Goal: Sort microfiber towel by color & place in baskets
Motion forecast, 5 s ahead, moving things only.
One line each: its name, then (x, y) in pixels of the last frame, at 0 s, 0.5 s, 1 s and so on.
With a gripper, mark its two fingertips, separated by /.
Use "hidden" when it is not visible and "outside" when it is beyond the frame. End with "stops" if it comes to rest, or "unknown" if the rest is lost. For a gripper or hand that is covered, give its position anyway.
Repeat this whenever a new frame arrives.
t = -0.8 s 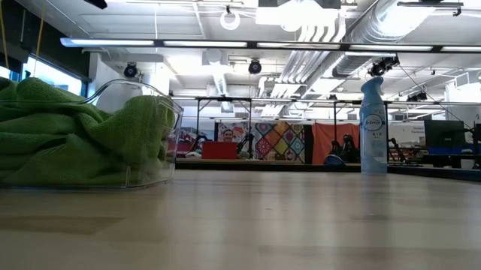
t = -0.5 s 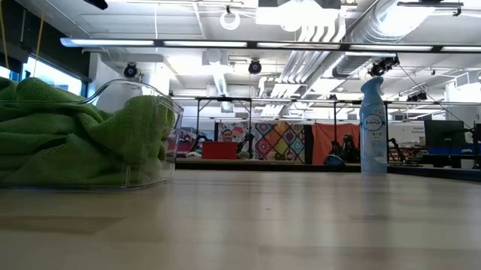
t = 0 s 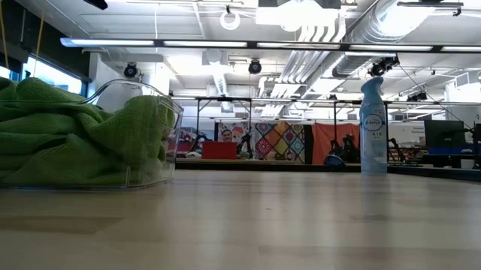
robot's left gripper: (106, 6)/outside (106, 6)/outside (106, 6)/outside (106, 6)/outside (106, 6)/outside (106, 6)/outside (106, 6)/outside (106, 6)/outside (106, 6)/outside (109, 3)/outside outside
robot's right gripper: outside outside outside outside outside outside outside outside outside outside (368, 55)/(368, 55)

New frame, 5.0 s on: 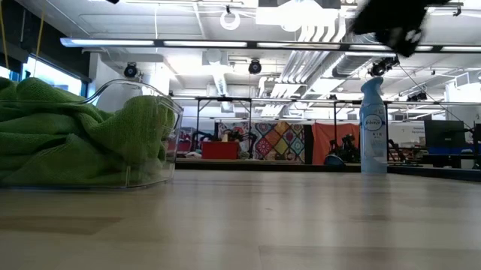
robot's left gripper: outside (115, 10)/(114, 10) (110, 32)/(110, 32) (120, 53)/(120, 53) (118, 58)/(118, 58) stops
robot's right gripper: (368, 55)/(368, 55) (311, 59)/(311, 59) (307, 70)/(307, 70) (308, 73)/(308, 73) (314, 91)/(314, 91) (332, 102)/(332, 102) (362, 81)/(362, 81) (381, 76)/(381, 76) stops

